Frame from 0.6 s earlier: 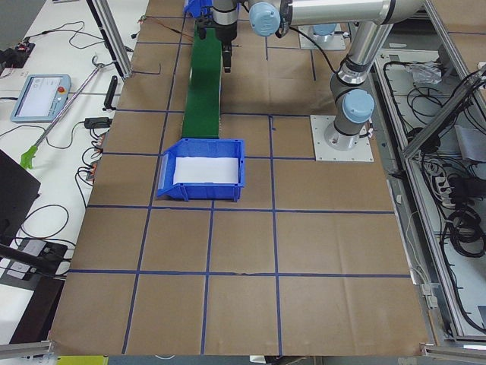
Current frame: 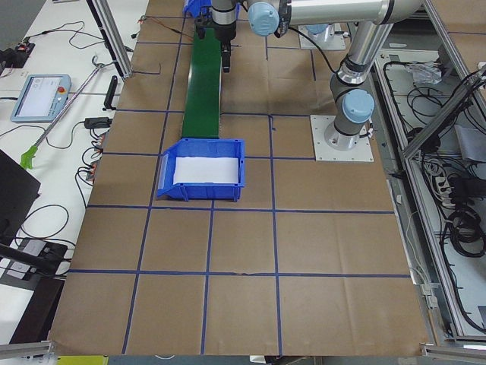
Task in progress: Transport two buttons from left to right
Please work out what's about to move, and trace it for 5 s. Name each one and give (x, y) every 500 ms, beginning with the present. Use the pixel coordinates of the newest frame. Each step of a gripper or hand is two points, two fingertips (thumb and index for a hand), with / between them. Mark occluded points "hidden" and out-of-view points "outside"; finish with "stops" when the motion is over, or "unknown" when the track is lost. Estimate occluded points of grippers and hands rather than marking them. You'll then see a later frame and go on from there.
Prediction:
robot's right gripper: outside outside outside (209, 2)/outside outside outside outside outside outside stops

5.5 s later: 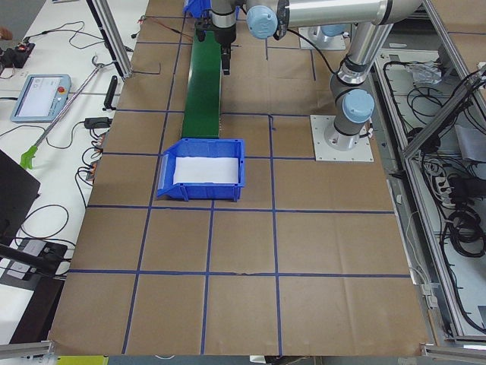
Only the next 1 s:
human hand: (11, 36)/(11, 39) (11, 41)/(12, 44) (11, 46)/(13, 49)

